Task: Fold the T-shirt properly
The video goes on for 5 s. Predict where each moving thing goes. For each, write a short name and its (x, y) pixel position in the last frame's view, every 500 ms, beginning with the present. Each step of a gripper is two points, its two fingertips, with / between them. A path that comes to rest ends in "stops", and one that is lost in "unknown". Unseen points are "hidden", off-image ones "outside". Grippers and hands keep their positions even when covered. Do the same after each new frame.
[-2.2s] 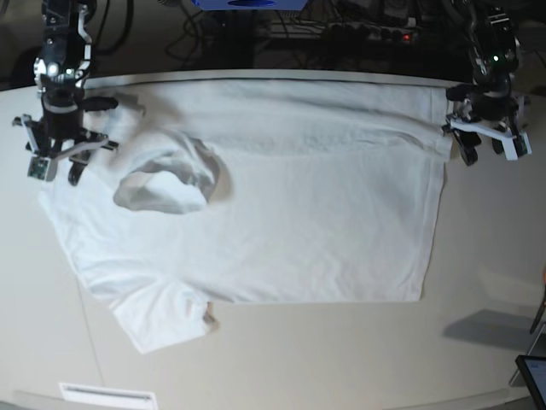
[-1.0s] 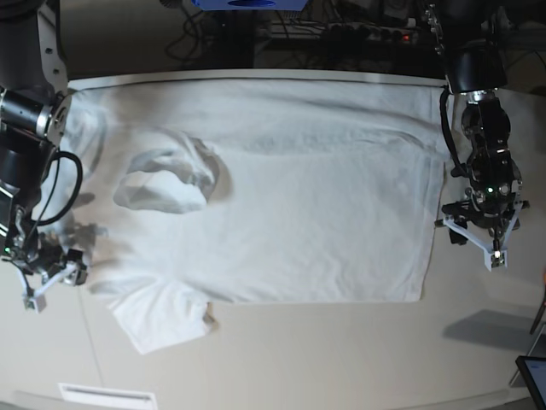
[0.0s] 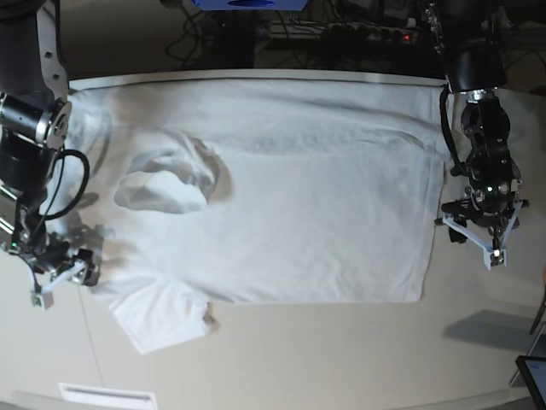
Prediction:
robot's left gripper: (483, 226)/(456, 231) (481, 233)/(456, 241) (470, 264)/(445, 276) (450, 283)/(417, 297) (438, 274)/(405, 288) (425, 279)/(391, 293) (422, 278)/(407, 281) (415, 281)/(413, 281) (414, 282)/(412, 282) (426, 282)/(424, 283) (428, 287)/(426, 288)
robot's right gripper: (98, 277)/(77, 272) (90, 271)/(88, 271) (90, 270)/(89, 270) (91, 270)/(89, 270) (91, 270)/(89, 270) (90, 270)/(89, 270) (91, 270)/(89, 270) (91, 270)/(89, 270) (90, 270)/(89, 270) (86, 283)/(85, 282) (78, 290)/(77, 290)

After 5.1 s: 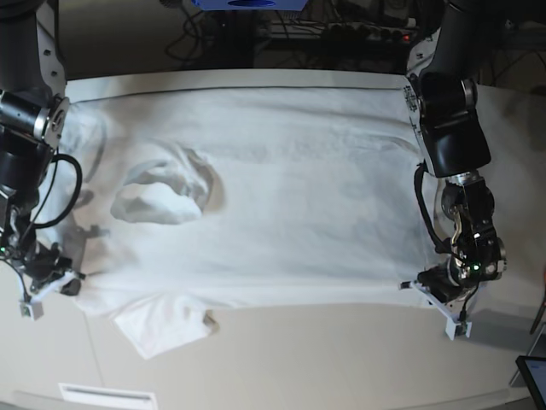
white T-shirt: (241, 203) (240, 198) (237, 192) (231, 184) (227, 179) (226, 175) stops
robot's left gripper: (430, 289)/(428, 289) (438, 266)/(436, 266) (437, 260)/(435, 260) (422, 229)/(420, 229) (417, 217)/(415, 217) (418, 213)/(416, 213) (419, 210)/(417, 209) (418, 209)/(416, 208) (411, 211)/(409, 210) stops
robot's right gripper: (78, 291)/(77, 290) (73, 288)/(72, 288) (69, 277)/(67, 277) (69, 267)/(67, 267) (61, 257)/(59, 257) (56, 257)/(54, 257) (61, 251)/(59, 250) (30, 250)/(12, 236) (105, 309)/(82, 310) (136, 305)/(113, 305) (150, 302)/(122, 301)

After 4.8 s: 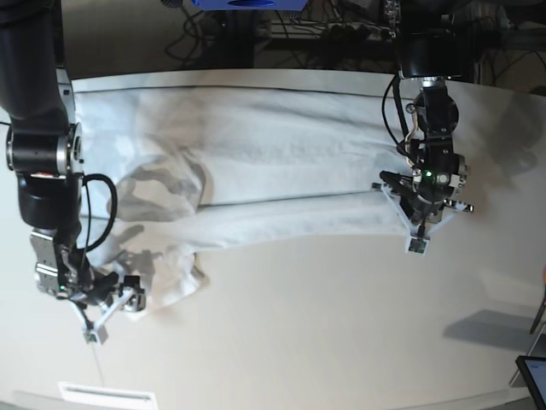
robot's right gripper: (144, 304)/(116, 303) (151, 299)/(124, 297) (165, 299)/(137, 297) (165, 297)/(136, 301) (169, 319)/(139, 324) (183, 300)/(153, 304) (167, 298)/(160, 299) (165, 297)/(162, 297) (151, 314)/(148, 314) (121, 280)/(118, 280) (105, 258)/(102, 258)

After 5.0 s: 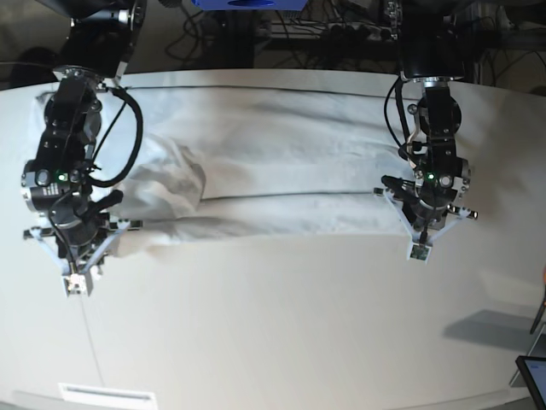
robot's left gripper: (414, 216)/(412, 215) (407, 216)/(404, 215) (406, 216)/(404, 215) (406, 217)/(404, 216) (395, 216)/(393, 215) (395, 215)/(393, 214) (395, 214)/(393, 213) (396, 214)/(394, 213) (396, 214)/(395, 213) (398, 219)/(396, 218) (401, 196)/(399, 195)
robot's right gripper: (105, 258)/(102, 258) (100, 242)/(97, 242) (87, 205)/(84, 205) (98, 164)/(96, 163) (100, 154)/(97, 154) (98, 140)/(96, 140) (108, 140)/(106, 139) (122, 145)/(112, 134) (92, 162)/(82, 151) (91, 166)/(79, 156) (122, 175)/(106, 167)

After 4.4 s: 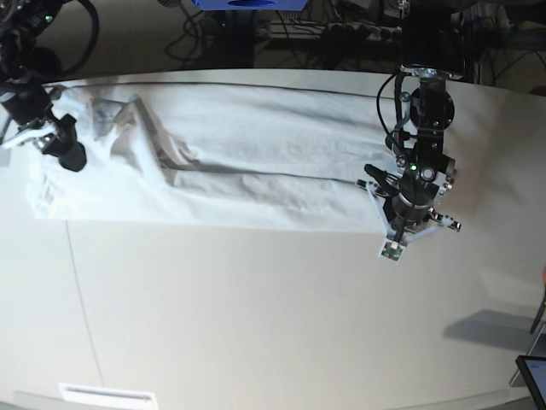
white T-shirt: (229, 156) (229, 156) (229, 155) (229, 155) (229, 155) (228, 158) (225, 170) (222, 182) (219, 193) (212, 197) (209, 199)
robot's left gripper: (397, 220)/(395, 219) (399, 200)/(397, 199) (412, 188)/(410, 187) (414, 182)/(404, 174) (450, 208)/(437, 203) (410, 174)/(410, 174) (398, 165)/(398, 165) (393, 171)/(393, 171) (378, 192)/(378, 192) (381, 199)/(381, 199) (455, 199)/(445, 198)
robot's right gripper: (85, 167)/(74, 157) (123, 175)/(107, 167) (122, 176)/(106, 167) (124, 170)/(109, 161) (123, 179)/(107, 170) (75, 172)/(74, 172) (106, 159)/(105, 159) (103, 174)/(103, 174) (82, 204)/(82, 204) (73, 214)/(73, 214) (64, 231)/(64, 231)

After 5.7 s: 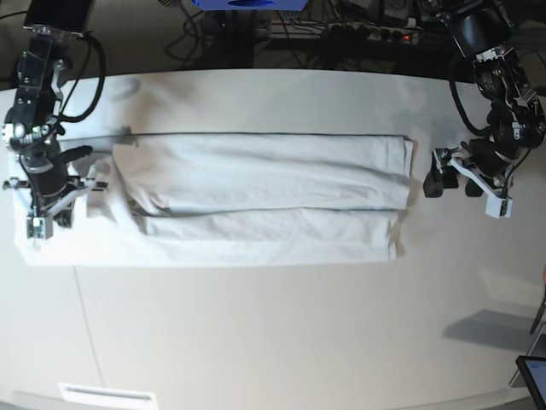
white T-shirt: (209, 199) (209, 199) (209, 199) (209, 199) (209, 199) (209, 199) (209, 200) (203, 204) (186, 207) (169, 208) (162, 208)
robot's left gripper: (464, 188)/(428, 187) (455, 191)/(418, 186) (432, 204)/(395, 201) (412, 206)/(379, 208) (386, 217)/(356, 220) (364, 210)/(354, 211) (367, 218)/(365, 218) (340, 233)/(337, 232) (292, 246)/(289, 245) (246, 244)/(243, 243) (237, 235)/(234, 234)
robot's right gripper: (74, 224)/(74, 224) (76, 215)/(75, 215) (76, 214)/(75, 214) (78, 206)/(77, 206) stops

